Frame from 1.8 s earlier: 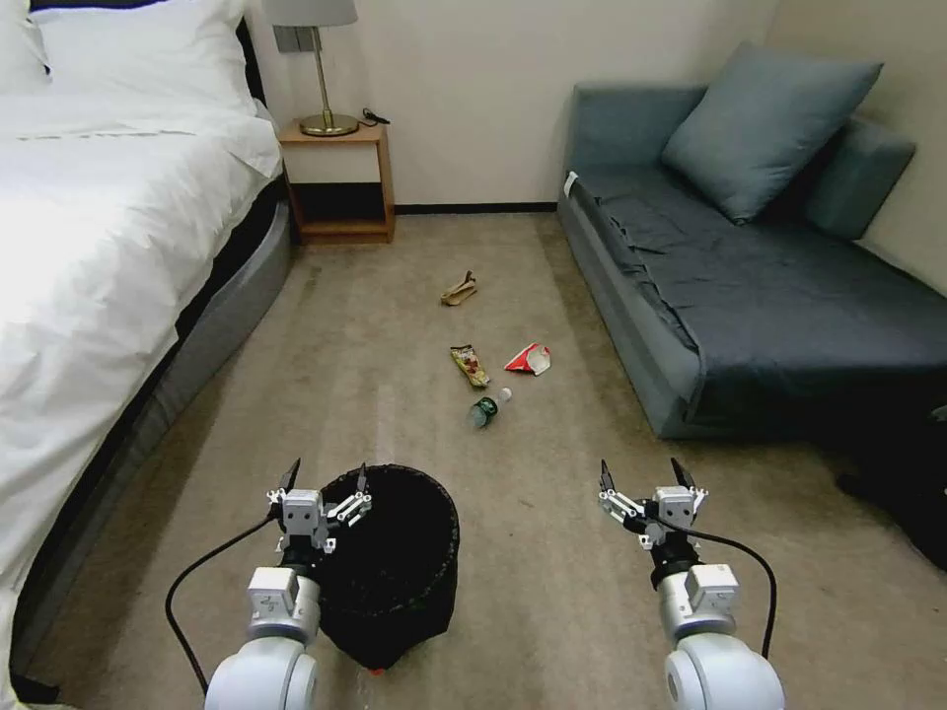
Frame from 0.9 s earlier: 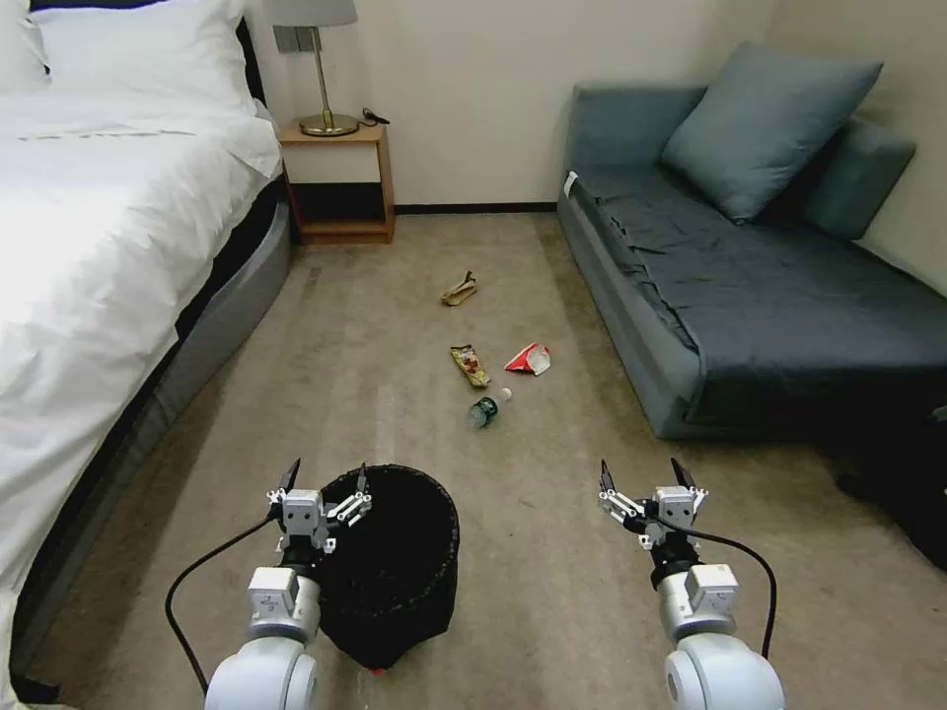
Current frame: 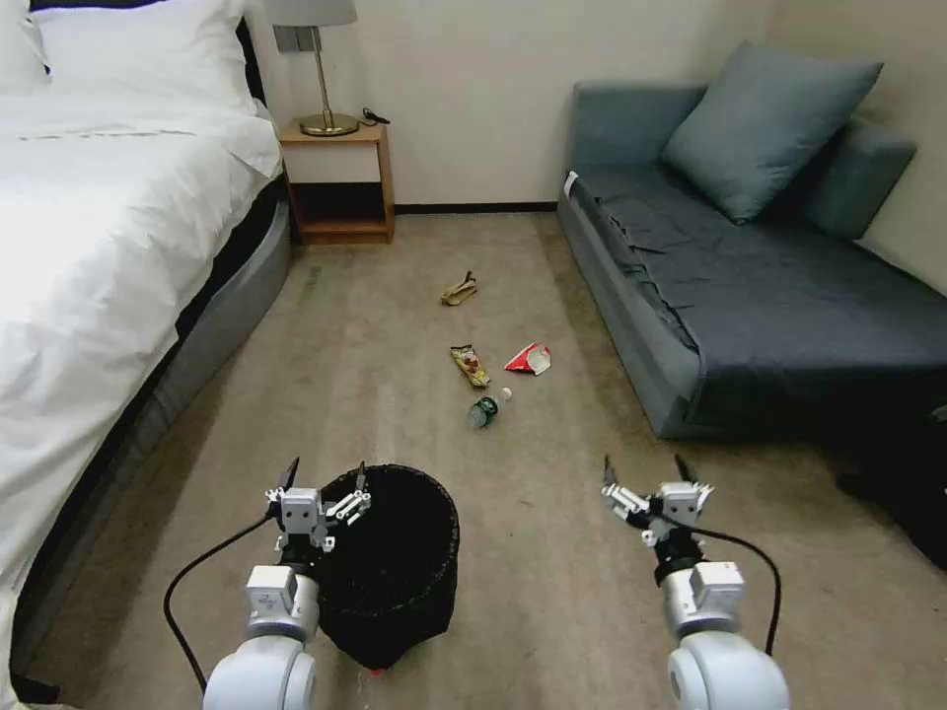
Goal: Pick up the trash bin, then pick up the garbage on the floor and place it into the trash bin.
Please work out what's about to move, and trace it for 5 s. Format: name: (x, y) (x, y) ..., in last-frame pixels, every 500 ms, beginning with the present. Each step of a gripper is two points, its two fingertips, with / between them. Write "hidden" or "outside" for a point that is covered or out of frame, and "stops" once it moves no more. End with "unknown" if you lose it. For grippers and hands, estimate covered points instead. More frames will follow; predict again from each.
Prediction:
black trash bin: (374, 565) (374, 565) (374, 565) (374, 565) (374, 565) (374, 565) (369, 564) (356, 555) (322, 514) (313, 505) (309, 503)
plastic bottle with green label: (488, 408) (488, 408) (488, 408) (488, 408) (488, 408) (488, 408) (488, 408) (488, 408) (488, 408) (489, 418) (490, 433)
gold and brown snack wrapper: (469, 365) (469, 365) (469, 365) (469, 365) (469, 365) (469, 365) (469, 365) (469, 365) (469, 365) (470, 373) (471, 385)
robot's left gripper: (294, 465)/(361, 465) (246, 432)/(323, 426) (240, 498)/(314, 485) (259, 535)/(324, 521) (269, 557)/(331, 540) (290, 561)/(325, 551) (305, 557)/(309, 556) (275, 522)/(277, 521) (234, 487)/(236, 487) stops
robot's right gripper: (686, 453)/(615, 454) (786, 404)/(694, 392) (794, 398)/(700, 385) (788, 391)/(697, 378) (790, 390)/(699, 375) (791, 390)/(700, 375) (790, 390)/(700, 375) (796, 393)/(706, 375) (752, 402)/(667, 392) (736, 402)/(652, 395) (719, 405)/(637, 399)

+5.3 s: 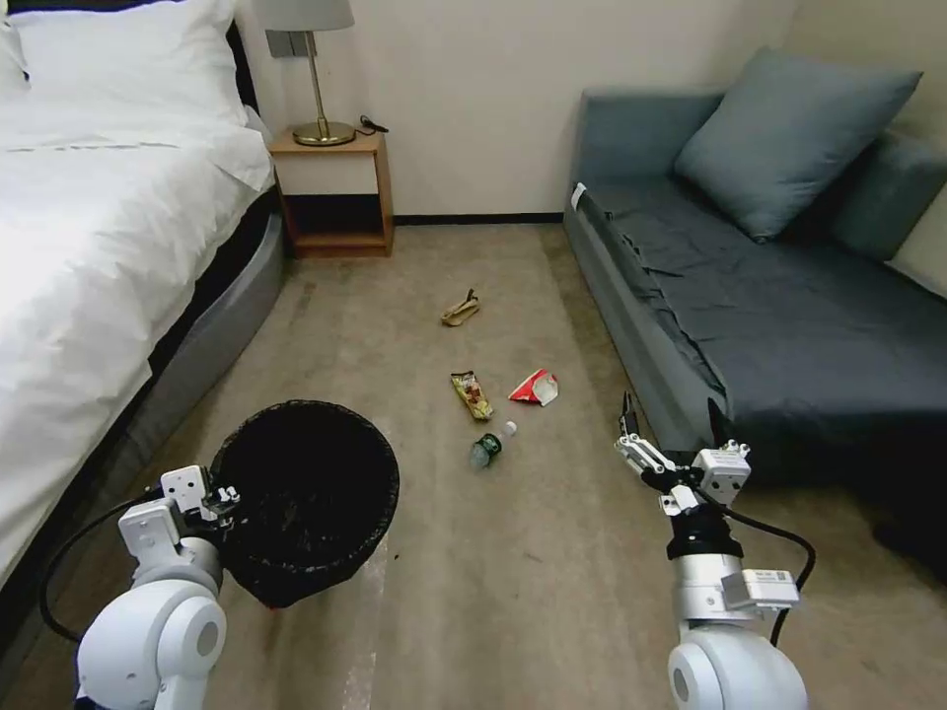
plastic bottle with green label: (490, 447) (493, 481) (494, 519) (494, 561) (494, 578) (494, 578) (494, 578) (494, 578) (494, 578) hidden (481, 519)
crushed red and white paper cup: (536, 388) (541, 414) (545, 441) (549, 472) (550, 484) stops
gold and brown snack wrapper: (472, 395) (472, 422) (472, 450) (472, 482) (472, 494) stops
robot's right gripper: (707, 405)/(626, 400) (695, 404)/(616, 400) (687, 406)/(608, 403) (674, 409)/(598, 406) (581, 505)/(524, 487) (520, 588)/(467, 571) (526, 580)/(475, 568) (531, 568)/(479, 562) (534, 567)/(484, 564) (525, 565)/(498, 564) (501, 502)/(491, 502)

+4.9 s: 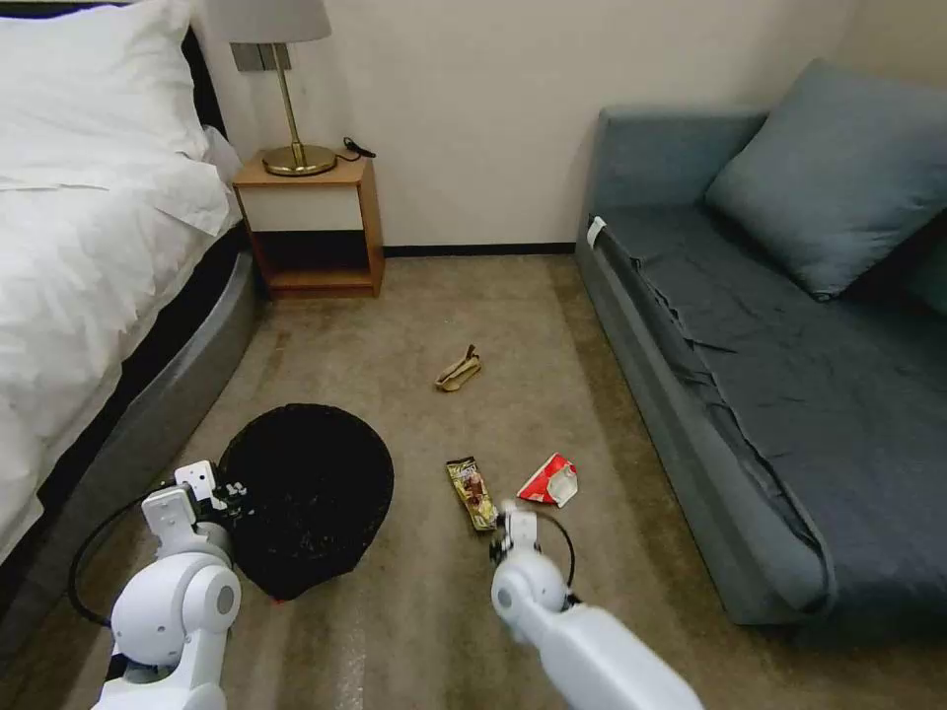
black trash bin: (306, 500) (321, 509) (329, 504) (331, 504) (325, 504) (316, 502) (309, 501) (308, 500) (305, 496) (297, 494) (292, 493)
plastic bottle with green label: (503, 544) (392, 419) (342, 485) (346, 513) (337, 520) (327, 518) (322, 517) (321, 514) (319, 511) (313, 509) (308, 508)
crushed red and white paper cup: (550, 484) (550, 484) (550, 484) (550, 484) (550, 484) (550, 484) (550, 485) (554, 515) (558, 542) stops
gold and brown snack wrapper: (472, 494) hidden (472, 494) (472, 494) hidden (472, 494) (473, 496) (471, 529) (471, 559) stops
robot's left gripper: (230, 482)/(232, 481) (249, 489)/(250, 488) (259, 487)/(261, 486) (261, 488)/(263, 487) (253, 487)/(254, 487) (242, 485)/(245, 484) (233, 484)/(235, 483) (232, 484)/(234, 484) (229, 481)/(231, 480) (216, 476)/(218, 475) (213, 480)/(215, 479)
robot's right gripper: (518, 547)/(507, 546) (397, 408)/(385, 407) (354, 474)/(336, 476) (368, 467)/(316, 476) (470, 317)/(406, 315) (686, 354)/(603, 351) (686, 388)/(602, 384) (677, 388)/(595, 385) (656, 400)/(580, 396) (605, 500)/(548, 483) (576, 548)/(524, 536)

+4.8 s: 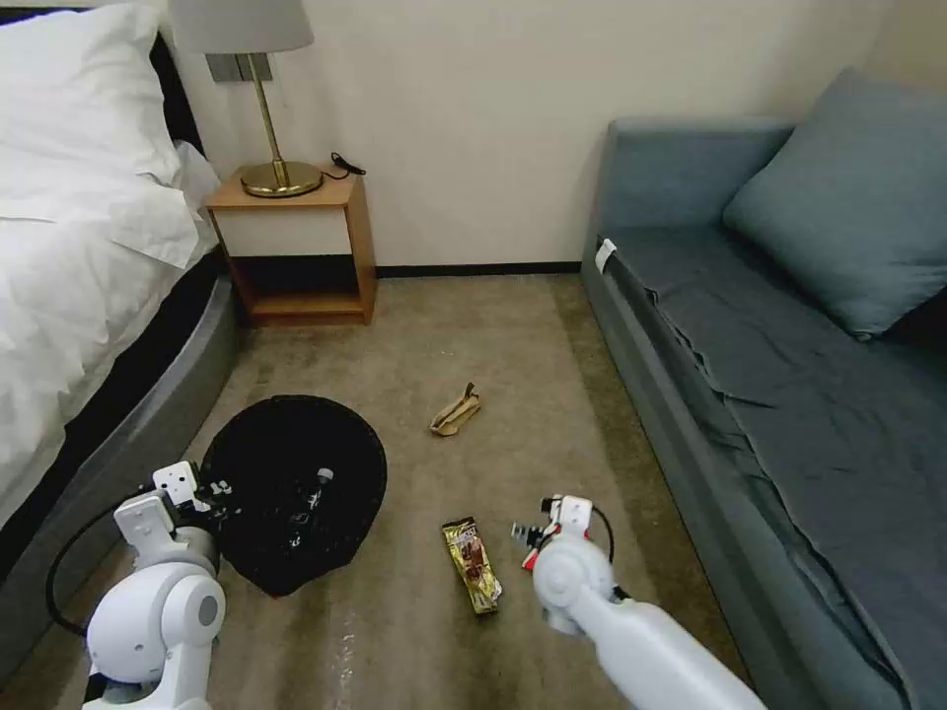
black trash bin: (293, 493) (291, 495) (290, 495) (290, 494) (290, 494) (289, 493) (298, 495) (311, 498) stops
crushed red and white paper cup: (558, 544) (558, 544) (558, 544) (559, 545) (564, 542) (558, 493) (472, 424) (351, 427) (318, 494) (329, 512) (332, 510)
robot's left gripper: (216, 479)/(218, 478) (213, 482)/(215, 482) (212, 483)/(214, 482) (213, 481)/(215, 480) (212, 481)/(214, 480) (211, 479)/(213, 478) (220, 480)/(222, 479) (235, 483)/(237, 483) (237, 482)/(239, 481) (235, 482)/(237, 481) (227, 479)/(230, 478)
robot's right gripper: (577, 537)/(523, 524) (589, 553)/(539, 542) (596, 555)/(547, 545) (594, 557)/(560, 551) (581, 548)/(574, 547) (584, 511)/(584, 511) (501, 395)/(500, 395) (336, 439)/(336, 439) (339, 476)/(332, 479) (355, 457)/(312, 472) (511, 384)/(454, 398)

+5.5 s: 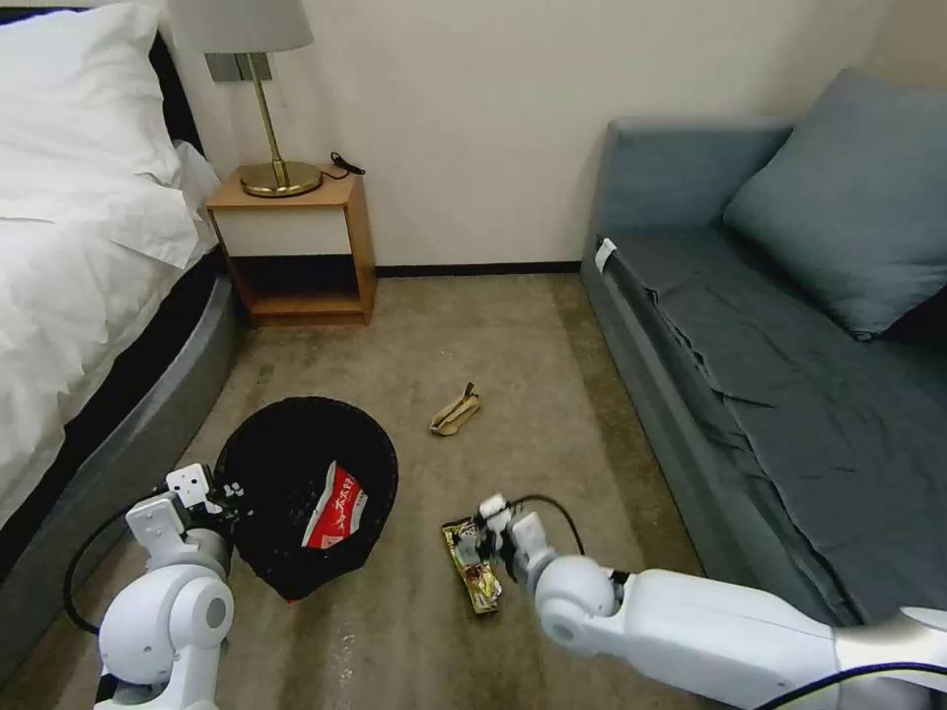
black trash bin: (306, 496) (305, 499) (305, 501) (306, 501) (308, 500) (309, 499) (309, 499) (310, 500) (311, 499) (311, 500) (325, 502)
crushed red and white paper cup: (336, 509) (336, 512) (336, 513) (337, 513) (337, 512) (338, 511) (339, 511) (339, 512) (340, 511) (340, 511) (355, 515)
gold and brown snack wrapper: (472, 565) (472, 565) (472, 565) (472, 565) (472, 565) (475, 560) (481, 552) (488, 545) (498, 522) (506, 452) (402, 406)
robot's left gripper: (230, 481)/(232, 480) (229, 485)/(231, 485) (230, 487)/(232, 486) (230, 487)/(232, 486) (232, 487)/(235, 486) (233, 484)/(235, 483) (235, 487)/(237, 486) (235, 486)/(237, 485) (236, 484)/(238, 483) (237, 485)/(239, 484) (256, 488)/(258, 487)
robot's right gripper: (500, 498)/(453, 526) (493, 519)/(454, 553) (479, 530)/(442, 567) (486, 543)/(450, 580) (488, 546)/(453, 583) (483, 552)/(465, 571) (479, 557)/(477, 559) (483, 553)/(483, 554) (500, 524)/(500, 524) (508, 469)/(508, 469) (395, 397)/(394, 397)

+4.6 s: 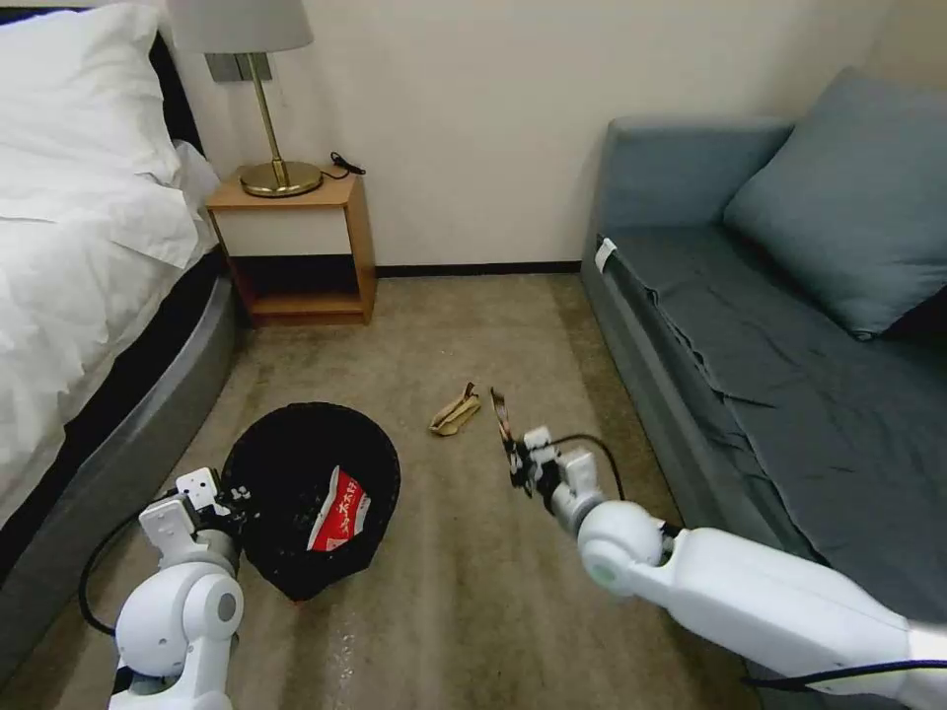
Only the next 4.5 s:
black trash bin: (311, 500) (329, 503) (327, 500) (325, 498) (323, 495) (315, 493) (308, 490) (300, 486) (285, 480) (280, 477)
crushed red and white paper cup: (340, 512) (358, 516) (356, 514) (355, 511) (352, 508) (345, 506) (337, 504) (331, 500) (318, 493) (313, 491)
gold and brown snack wrapper: (507, 436) (376, 398) (365, 429) (355, 459) (345, 483) (337, 481) (330, 478) (322, 475) (308, 468) (303, 465)
robot's left gripper: (237, 486)/(239, 485) (257, 487)/(259, 486) (256, 485)/(258, 484) (251, 484)/(253, 483) (247, 481)/(249, 481) (237, 482)/(239, 481) (232, 477)/(234, 476) (225, 475)/(228, 474) (207, 470)/(209, 469) (199, 470)/(201, 469)
robot's right gripper: (507, 441)/(507, 441) (375, 410)/(375, 410) (328, 483)/(322, 486) (369, 414)/(329, 432) (574, 283)/(502, 294) (716, 368)/(628, 364) (693, 396)/(608, 390) (672, 398)/(590, 397) (641, 409)/(564, 413) (623, 413)/(548, 421)

